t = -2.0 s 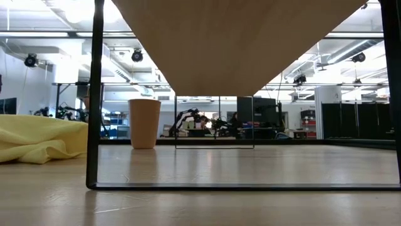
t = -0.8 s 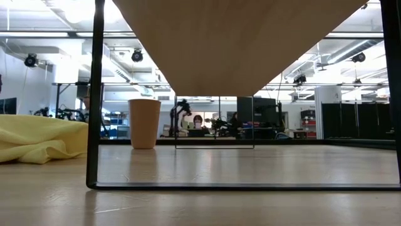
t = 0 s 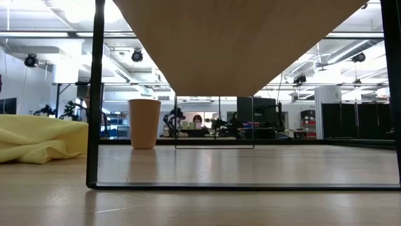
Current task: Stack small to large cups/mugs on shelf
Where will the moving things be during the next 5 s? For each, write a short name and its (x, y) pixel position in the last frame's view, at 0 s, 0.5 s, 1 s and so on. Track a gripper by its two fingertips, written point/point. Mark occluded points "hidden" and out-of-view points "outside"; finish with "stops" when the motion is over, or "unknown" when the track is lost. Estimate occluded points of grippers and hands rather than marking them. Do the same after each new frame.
left gripper: outside outside outside (135, 38)/(138, 38) (131, 39)/(135, 38) (129, 40)/(132, 38) (129, 40)/(132, 38) (130, 40)/(133, 38) (135, 43)/(138, 42) (140, 45)/(142, 44) (140, 45)/(143, 44)

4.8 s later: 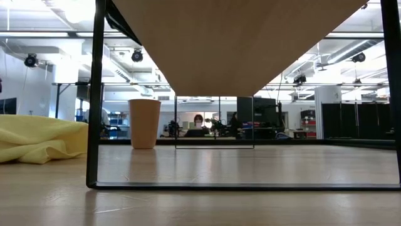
tan plastic cup: (145, 124) (145, 124) (145, 124) (145, 124) (145, 124) (145, 124) (145, 124) (145, 124) (144, 124) (140, 93) (137, 63)
left gripper: (140, 45)/(143, 44) (140, 45)/(143, 44) (140, 45)/(143, 44) (140, 46)/(143, 45) (135, 54)/(139, 52) (133, 76)/(137, 73) (147, 97)/(148, 95) (151, 105)/(149, 105) (148, 107)/(147, 105) (140, 73)/(139, 72) (131, 39)/(131, 38)

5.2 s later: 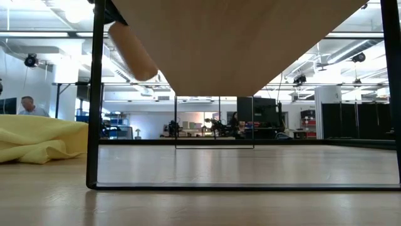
tan plastic cup: (135, 51) (133, 24) hidden hidden hidden hidden hidden hidden hidden hidden hidden

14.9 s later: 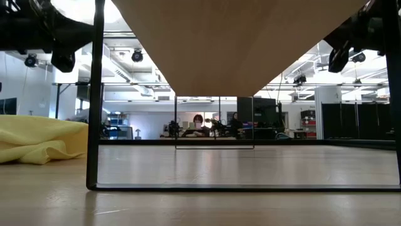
left gripper: (103, 33)/(101, 31) (103, 45)/(101, 44) (103, 58)/(101, 56) (103, 66)/(102, 64) stops
right gripper: (307, 30)/(309, 29) (307, 48)/(309, 47) (307, 66)/(309, 65) (307, 77)/(309, 76) (308, 79)/(309, 78) stops

